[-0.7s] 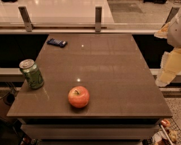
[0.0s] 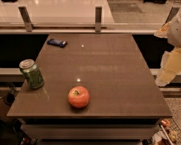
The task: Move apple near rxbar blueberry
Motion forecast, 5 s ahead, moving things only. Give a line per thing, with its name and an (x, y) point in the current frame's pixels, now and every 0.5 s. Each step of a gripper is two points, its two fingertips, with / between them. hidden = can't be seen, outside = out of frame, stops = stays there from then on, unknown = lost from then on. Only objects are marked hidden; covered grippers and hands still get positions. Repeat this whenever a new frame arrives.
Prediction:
red apple: (79, 97) (79, 97) (79, 97) (79, 97) (79, 97) (79, 97) (79, 97) (79, 97) (79, 97) (77, 94) (76, 94)
robot gripper with yellow fingers: (155, 34)/(158, 84) (140, 42)/(144, 89) (126, 50)/(130, 94) (108, 55)/(113, 99) (95, 61)/(102, 105) (89, 66)/(97, 109) (83, 69)/(92, 113) (78, 73)/(87, 113) (76, 78)/(81, 107) (74, 82)/(78, 102) (73, 83)/(78, 103)

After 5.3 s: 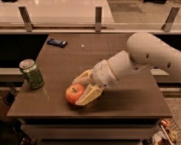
red apple: (76, 94) (82, 81) (90, 59) (92, 39) (89, 35) (85, 35) (83, 37) (80, 39) (76, 41) (74, 42) (72, 44)
robot gripper with yellow fingers: (73, 83)/(77, 104) (79, 70)/(82, 90) (88, 48)/(89, 67) (91, 29)/(89, 46) (88, 26)/(86, 41) (84, 28)/(82, 41) (82, 31)/(80, 43) (80, 33)/(77, 45) (76, 35)/(73, 46) (74, 36)/(72, 48) (73, 38)/(70, 49)

